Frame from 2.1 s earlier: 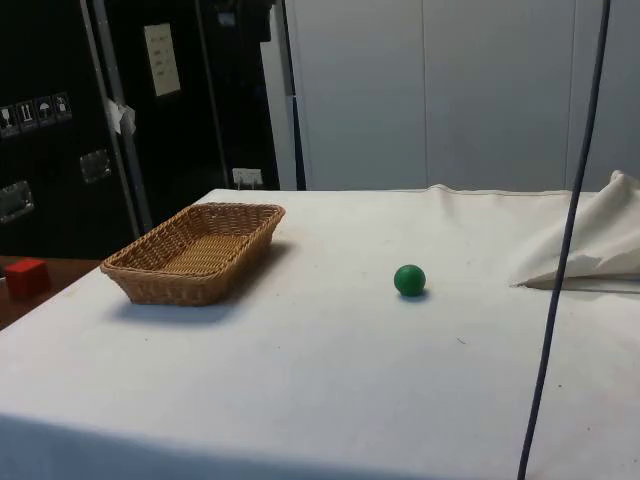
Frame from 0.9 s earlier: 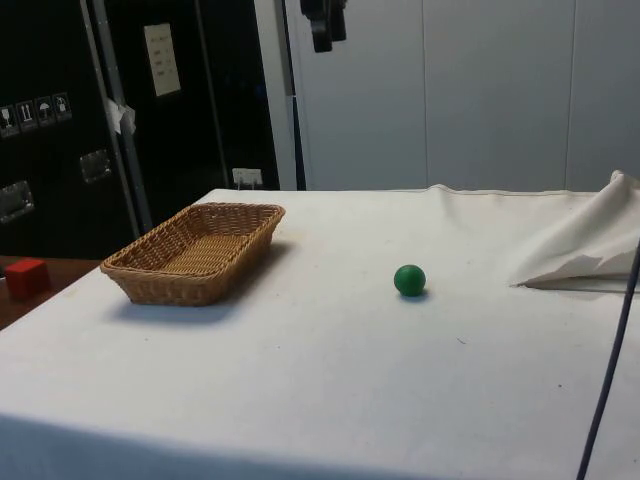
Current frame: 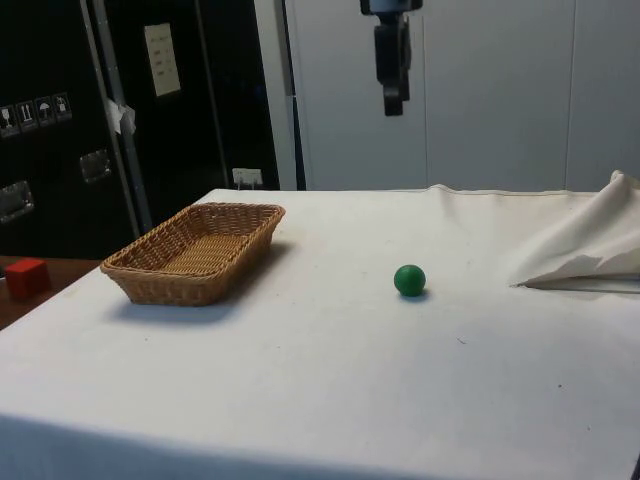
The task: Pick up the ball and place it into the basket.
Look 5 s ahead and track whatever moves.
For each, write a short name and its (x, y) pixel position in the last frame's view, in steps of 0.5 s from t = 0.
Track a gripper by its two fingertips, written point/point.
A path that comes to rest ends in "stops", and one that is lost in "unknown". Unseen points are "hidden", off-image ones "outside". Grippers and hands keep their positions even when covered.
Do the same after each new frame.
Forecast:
green ball: (410, 280) (410, 280) (410, 280) (410, 280) (410, 280) (410, 280) (410, 280) (410, 280) (410, 279) (411, 277) (407, 263)
black robot gripper: (394, 113)/(402, 98) (423, 156)/(428, 138) (420, 198)/(427, 176) (408, 243)/(416, 217) (409, 267)/(417, 236) (413, 285)/(420, 250) (415, 290)/(421, 257) (409, 292)/(416, 259) (410, 292)/(415, 263) (412, 290)/(413, 276) (407, 276)/(409, 262)

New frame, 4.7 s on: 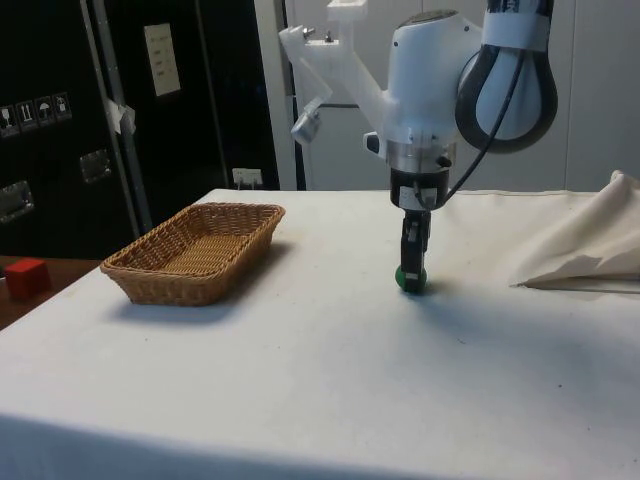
green ball: (411, 277) (404, 253) (388, 223) (366, 187) (337, 170) (301, 171) (263, 177) (233, 189) (215, 217) (201, 239) (203, 237)
black robot gripper: (412, 290)/(413, 276) (404, 266)/(406, 253) (388, 235)/(391, 222) (366, 199)/(370, 187) (336, 182)/(341, 170) (298, 183)/(305, 171) (258, 189)/(268, 176) (227, 202)/(238, 189) (210, 230)/(221, 216) (196, 252)/(207, 238) (198, 250)/(209, 236)

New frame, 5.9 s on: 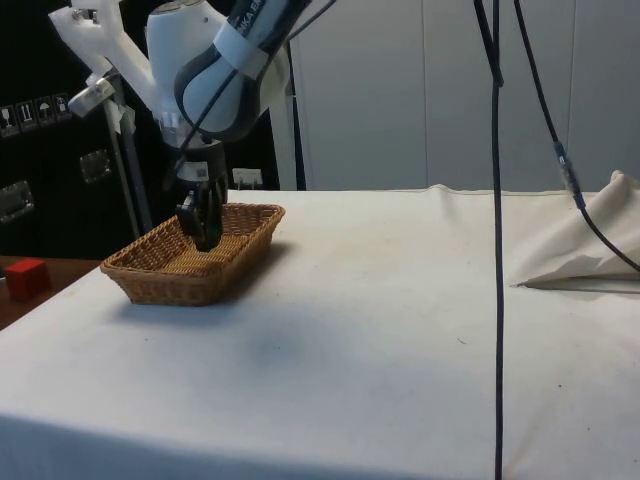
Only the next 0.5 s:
green ball: (207, 235) (222, 248)
black robot gripper: (202, 248)/(213, 234) (198, 247)/(217, 221)

